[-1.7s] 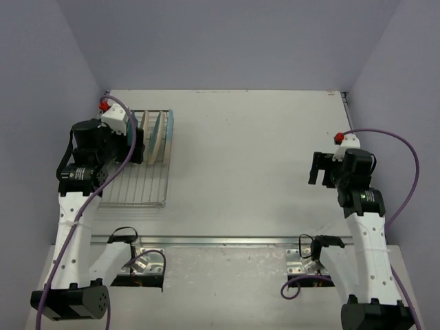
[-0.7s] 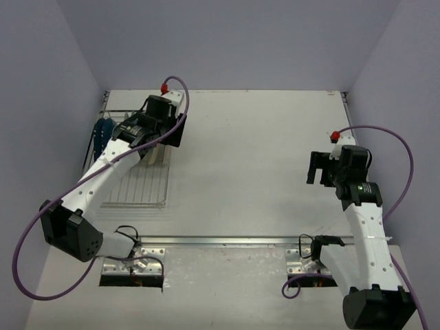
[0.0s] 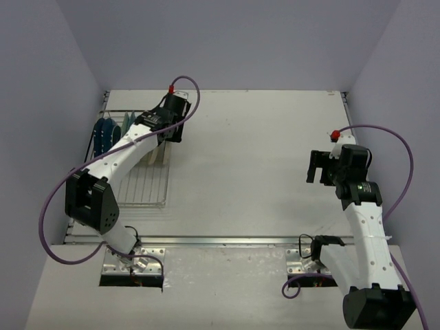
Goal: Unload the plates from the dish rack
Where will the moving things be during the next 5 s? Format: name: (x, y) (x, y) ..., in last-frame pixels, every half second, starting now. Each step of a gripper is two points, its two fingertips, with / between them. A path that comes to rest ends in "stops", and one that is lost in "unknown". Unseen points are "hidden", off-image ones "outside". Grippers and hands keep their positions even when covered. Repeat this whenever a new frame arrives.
cream and blue plate with twig motif: (168, 137) (167, 135) (166, 134) (164, 128) (191, 144) (223, 161) (230, 155) (233, 152) (249, 147) (266, 144) (268, 150)
robot's left gripper: (168, 134)/(174, 136) (168, 135)/(170, 136) (166, 130)/(168, 131) (164, 112)/(167, 113) (201, 148)/(201, 150) (220, 168)/(220, 170) (225, 164)/(225, 165) (226, 161)/(225, 169) (198, 125)/(209, 144) (149, 108)/(176, 124) (142, 113)/(170, 127)
robot's right gripper: (309, 171)/(335, 173) (308, 172)/(334, 173) (306, 170)/(331, 172) (303, 165)/(327, 168) (285, 153)/(303, 157) (258, 156)/(267, 162) (250, 161)/(252, 165) (249, 158)/(249, 159) (276, 147)/(277, 148) (279, 145)/(280, 147) (281, 155)/(282, 156)

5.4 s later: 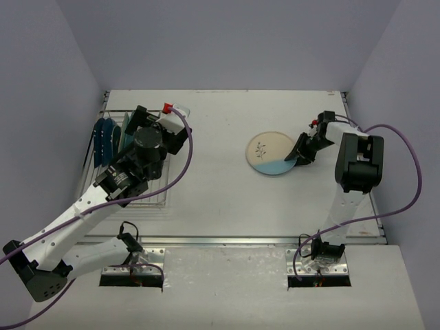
cream and blue plate with twig motif: hidden hidden hidden (156, 138) (156, 138) (156, 137) (153, 133) (156, 123) (192, 138) (209, 149) (215, 151)
robot's left gripper: (141, 114)/(169, 128) (142, 117)/(170, 131) (166, 127)/(189, 139) (150, 132)/(171, 139) (156, 138)/(170, 143) (157, 140)/(159, 140) (154, 130)/(156, 130) (154, 114)/(156, 115) (193, 138)/(194, 140) (209, 154)/(209, 155) (216, 157)/(216, 159)
robot's right gripper: (288, 161)/(292, 164) (292, 161)/(306, 169) (298, 125)/(321, 128) (282, 148)/(305, 145) (278, 150)/(302, 147) (278, 150)/(301, 146) (275, 150)/(298, 147) (270, 148)/(292, 146) (259, 149)/(274, 151) (251, 150)/(259, 157) (247, 151)/(253, 159)

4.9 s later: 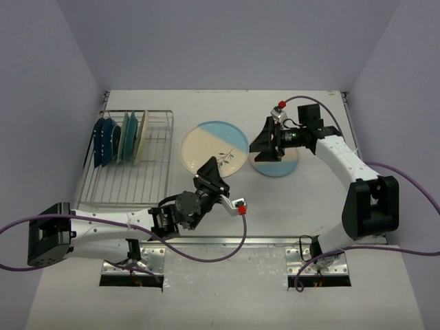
cream and blue plate with twig motif: (214, 150) (217, 154) (220, 157) (226, 156) (237, 155) (262, 152) (273, 150) (274, 151) (277, 152) (280, 156) (275, 154)
robot's left gripper: (216, 158)/(216, 159) (214, 160)/(214, 161) (221, 164)/(221, 165) (227, 164)/(227, 165) (219, 147)/(220, 162) (153, 90)/(179, 107) (115, 103)/(146, 114) (115, 106)/(147, 116) (119, 107)/(150, 118) stops
robot's right gripper: (246, 151)/(254, 159) (251, 152)/(253, 161) (244, 149)/(247, 157) (244, 152)/(245, 153) (267, 145)/(267, 146) (288, 148)/(289, 149) (293, 146)/(294, 147) (292, 150)/(292, 151) (296, 151)/(298, 153) (298, 156)/(303, 159) (292, 153)/(301, 155)

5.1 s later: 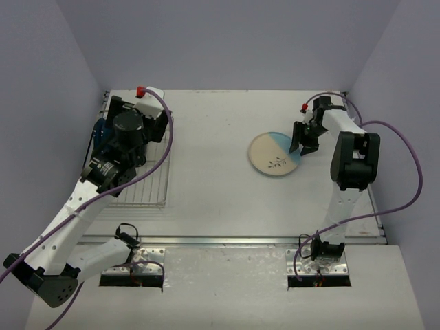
cream and green plate with twig motif: hidden hidden hidden hidden (141, 137) (142, 127) (161, 122) (208, 147) (227, 160) (233, 163) (258, 155)
robot's left gripper: (119, 108)/(150, 118) (124, 112)/(154, 123) (144, 127)/(163, 136) (134, 133)/(150, 138) (143, 139)/(150, 141) (143, 131)/(145, 131) (155, 108)/(157, 109) (209, 158)/(208, 159) (225, 166)/(225, 167) (228, 166)/(228, 168) (202, 120)/(211, 142)
robot's right gripper: (290, 152)/(300, 154) (285, 150)/(302, 153) (294, 127)/(317, 128) (294, 154)/(317, 153) (292, 159)/(314, 159) (290, 159)/(312, 159) (288, 148)/(309, 149) (273, 142)/(285, 149) (258, 150)/(264, 159) (252, 159)/(252, 159) (279, 147)/(279, 148)

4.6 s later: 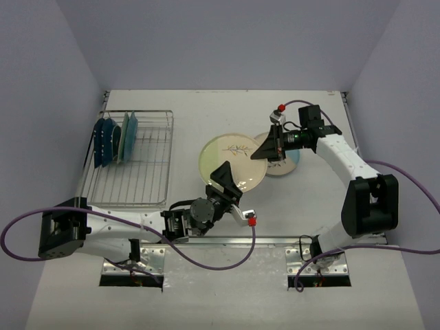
cream and green plate with twig motif: (233, 164) (267, 152) (273, 148) (276, 148) (276, 152) stops
robot's left gripper: (229, 162)/(226, 171) (182, 105)/(201, 126) (151, 118)/(177, 131) (155, 124)/(181, 137) (156, 124)/(182, 137) (158, 125)/(184, 138) (158, 125)/(184, 138) (152, 123)/(179, 135) (113, 123)/(133, 125) (124, 130)/(135, 131) (128, 134)/(137, 134)
robot's right gripper: (252, 158)/(253, 159) (283, 149)/(284, 150) (287, 150)/(288, 151) (292, 146)/(293, 147) (293, 149)/(295, 151) (298, 155)/(306, 159) (292, 154)/(295, 155) (288, 142)/(300, 144) (293, 132)/(315, 129) (293, 140)/(314, 136) (292, 142)/(314, 138)

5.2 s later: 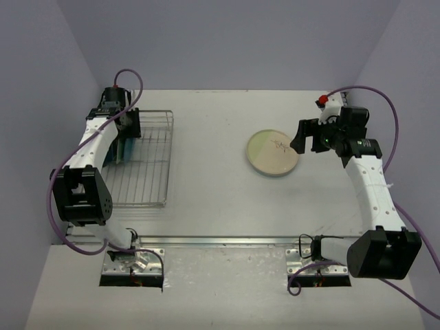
teal scalloped plate: (130, 138) (128, 135) (128, 110) (182, 139) (210, 142) (215, 145) (213, 149) (219, 151) (233, 146) (255, 145) (268, 146)
robot's left gripper: (129, 136)/(135, 136) (128, 128)/(131, 128) (131, 97)/(133, 97) (195, 154)/(195, 155) (216, 160)/(216, 161) (221, 164)/(221, 165) (219, 167)/(219, 169) (225, 168)/(225, 170) (229, 163)/(228, 174) (190, 113)/(208, 134) (145, 121)/(171, 135)
robot's right gripper: (292, 143)/(313, 140) (291, 143)/(312, 140) (289, 143)/(310, 140) (278, 140)/(293, 143) (255, 151)/(266, 155) (247, 151)/(257, 155) (248, 147)/(251, 155) (240, 153)/(242, 155) (243, 154)/(243, 154) (288, 141)/(288, 141) (285, 152)/(285, 152)

